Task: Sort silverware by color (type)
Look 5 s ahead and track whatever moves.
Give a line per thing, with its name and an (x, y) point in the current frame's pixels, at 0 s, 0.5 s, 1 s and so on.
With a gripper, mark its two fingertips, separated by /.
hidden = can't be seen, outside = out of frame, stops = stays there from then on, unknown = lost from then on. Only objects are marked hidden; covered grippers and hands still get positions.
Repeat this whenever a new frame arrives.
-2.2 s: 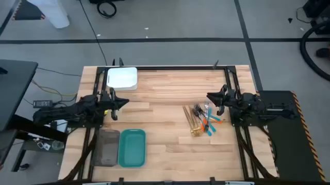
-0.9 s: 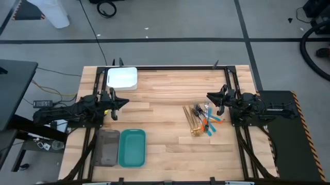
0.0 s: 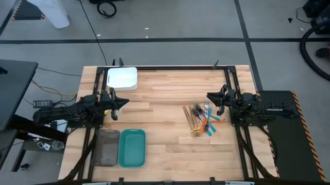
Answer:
robot's left gripper: (129, 100)/(129, 101) (128, 99)/(128, 99) (126, 99)/(126, 100) (123, 92)/(123, 93) (121, 84)/(121, 84) (125, 83)/(126, 86) (127, 85)/(128, 88) (128, 88)/(129, 90) stops
robot's right gripper: (207, 95)/(207, 93) (209, 92)/(209, 90) (212, 88)/(212, 87) (205, 91)/(206, 89) (197, 97)/(198, 96) (196, 110)/(196, 108) (210, 116)/(208, 114) (212, 119)/(209, 117) (212, 120)/(209, 118) stops

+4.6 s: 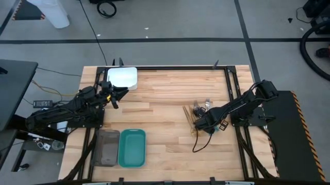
black fork: (203, 119) (202, 119) (201, 118) hidden hidden hidden (169, 117) (157, 127) (150, 137) (144, 139) (142, 136)
robot's left gripper: (128, 88)/(129, 90) (128, 88)/(129, 90) (128, 89)/(129, 91) (128, 89)/(129, 91) (132, 91)/(133, 93) (135, 90)/(136, 94) (135, 92)/(136, 96) (135, 94)/(136, 99) (136, 102)/(136, 106) (136, 112)/(135, 118) (139, 122)/(137, 129)
robot's right gripper: (212, 120)/(210, 119) (210, 120)/(210, 120) (206, 118)/(206, 118) (195, 115)/(195, 115) (187, 112)/(187, 112) (179, 110)/(179, 110) (164, 117)/(164, 116) (153, 125)/(153, 125) (147, 136)/(147, 136) (145, 139)/(145, 139) (141, 132)/(140, 132)

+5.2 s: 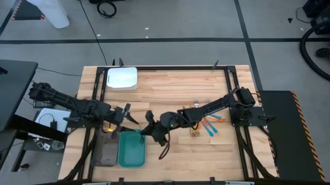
black fork: (141, 134) (142, 134) (142, 133) (141, 133) (141, 133) (137, 135) (130, 139) (121, 144) (111, 147) hidden hidden
robot's left gripper: (139, 125)/(136, 131) (143, 130)/(140, 135) (143, 134)/(140, 137) (142, 134)/(141, 136) (142, 135)/(142, 135) (139, 137)/(138, 137) (129, 139)/(129, 139) (118, 141)/(117, 141) (112, 146)/(111, 146) (108, 146)/(108, 146) (107, 142)/(106, 142)
robot's right gripper: (140, 133)/(140, 133) (140, 135)/(140, 135) (141, 136)/(141, 136) (140, 132)/(140, 132) (140, 132)/(139, 130) (147, 132)/(144, 127) (152, 130)/(150, 125) (154, 130)/(152, 124) (154, 128)/(152, 123) stops

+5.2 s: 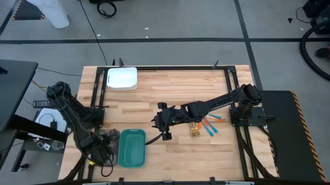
robot's left gripper: (106, 142)/(105, 142) (105, 143)/(105, 143) (106, 146)/(106, 146) (106, 148)/(106, 148) (107, 148)/(106, 148) (103, 143)/(103, 143) (108, 138)/(108, 138) (120, 141)/(120, 141) (129, 142)/(129, 142) (132, 146)/(132, 146) (134, 147)/(133, 147)
robot's right gripper: (152, 127)/(151, 122) (152, 127)/(151, 122) (151, 127)/(150, 122) (150, 127)/(150, 122) (150, 127)/(150, 122) (150, 127)/(150, 122) (150, 125)/(150, 120) (155, 123)/(155, 118) (161, 123)/(161, 118) (164, 123)/(164, 118) (164, 126)/(165, 121)

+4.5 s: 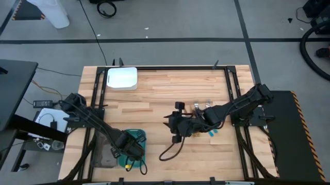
robot's left gripper: (132, 146)/(132, 146) (134, 147)/(133, 147) (134, 147)/(132, 148) (138, 145)/(135, 147) (148, 146)/(146, 149) (154, 142)/(153, 145) (159, 143)/(159, 146) (163, 145)/(163, 148) (168, 149)/(166, 152) (167, 145)/(166, 148) (167, 145)/(166, 148)
robot's right gripper: (164, 123)/(164, 118) (164, 126)/(165, 121) (165, 126)/(166, 121) (166, 125)/(166, 120) (171, 126)/(171, 121) (185, 128)/(185, 124) (198, 128)/(198, 124) (198, 128)/(197, 124) (198, 123)/(197, 120) (194, 123)/(191, 120) (193, 123)/(191, 122)

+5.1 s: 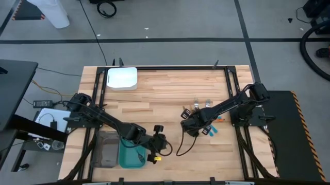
gold spoon: (191, 121) (191, 121) (191, 121) (191, 121) (191, 121) (190, 122) (189, 122) (186, 124) (183, 126) (182, 127) (178, 140)
robot's left gripper: (167, 145)/(166, 148) (166, 144)/(165, 148) (165, 144)/(164, 147) (165, 145)/(164, 148) (165, 145)/(164, 148) (164, 145)/(164, 149) (161, 144)/(161, 147) (164, 145)/(162, 148) (164, 141)/(163, 143) (166, 138)/(165, 141) (173, 139)/(172, 142)
robot's right gripper: (194, 124)/(191, 122) (198, 122)/(196, 121) (196, 123)/(194, 123) (196, 124)/(194, 123) (195, 123)/(194, 123) (193, 123)/(192, 123) (188, 126)/(188, 125) (184, 137)/(183, 137) (181, 133)/(180, 133) (176, 136)/(176, 135) (176, 147)/(175, 147)

